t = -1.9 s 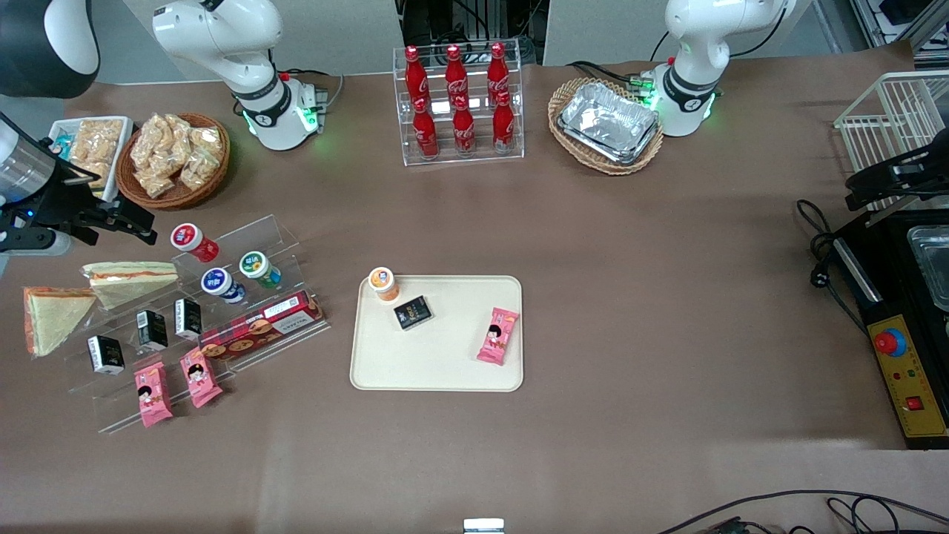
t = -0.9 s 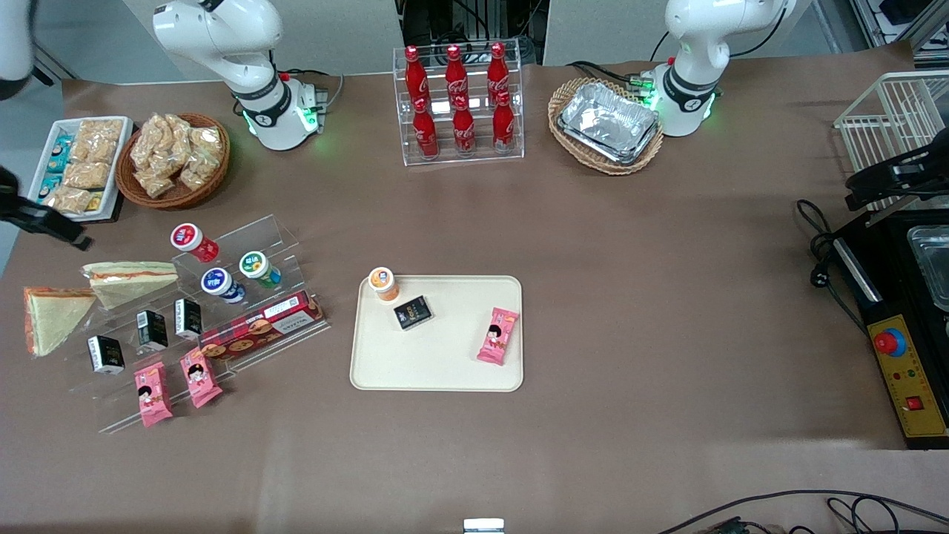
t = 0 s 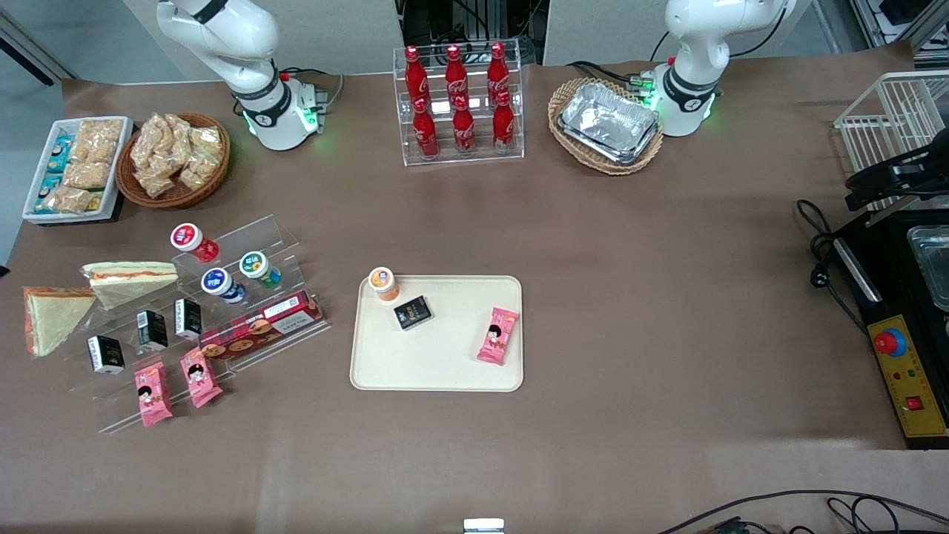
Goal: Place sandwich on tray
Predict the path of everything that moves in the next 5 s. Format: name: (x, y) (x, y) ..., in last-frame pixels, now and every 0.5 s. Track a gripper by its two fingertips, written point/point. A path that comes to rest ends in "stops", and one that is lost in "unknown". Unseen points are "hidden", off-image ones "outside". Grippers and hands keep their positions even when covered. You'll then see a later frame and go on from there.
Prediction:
wrapped triangular sandwich: (53, 317) (53, 317) (53, 317) (53, 317) (50, 310) (25, 280) (51, 266) (173, 279) (294, 292) (393, 309) (419, 335)
black robot gripper: (7, 273)/(4, 267) (40, 301)/(41, 294) (52, 310)/(56, 303) (58, 319)/(64, 310) (55, 317)/(61, 308) (23, 283)/(27, 275) (50, 265)/(54, 256) (169, 284)/(175, 272) (288, 303)/(295, 288) (386, 323)/(393, 307) (414, 348)/(420, 330)

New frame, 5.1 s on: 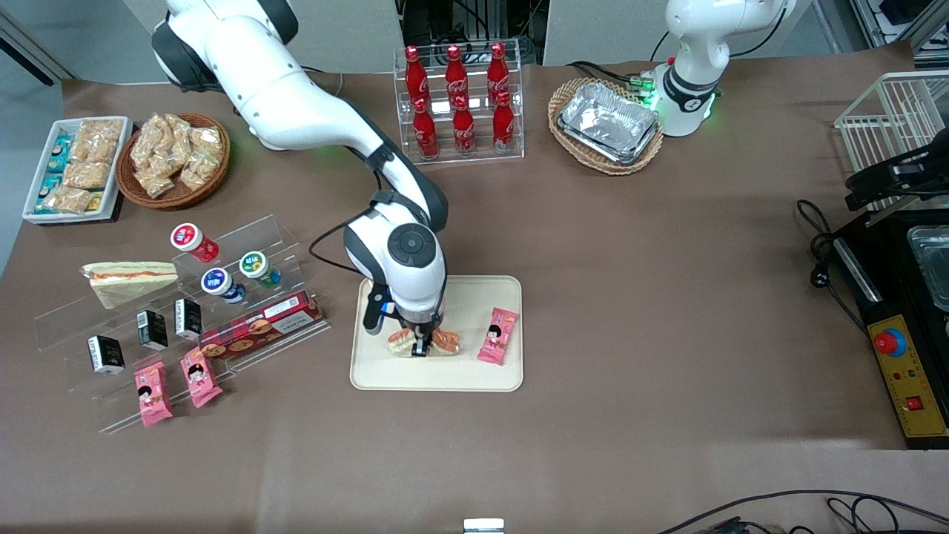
wrapped triangular sandwich: (424, 343) (433, 356) (434, 360) stops
black robot gripper: (420, 355)/(426, 337) (429, 368)/(434, 350) (432, 372)/(437, 353) (438, 374)/(439, 350) (443, 377)/(440, 346) (437, 381)/(439, 346) (427, 365)/(432, 335) (331, 373)/(325, 346) (224, 356)/(217, 341) (117, 328)/(119, 318) (106, 264)/(108, 255)

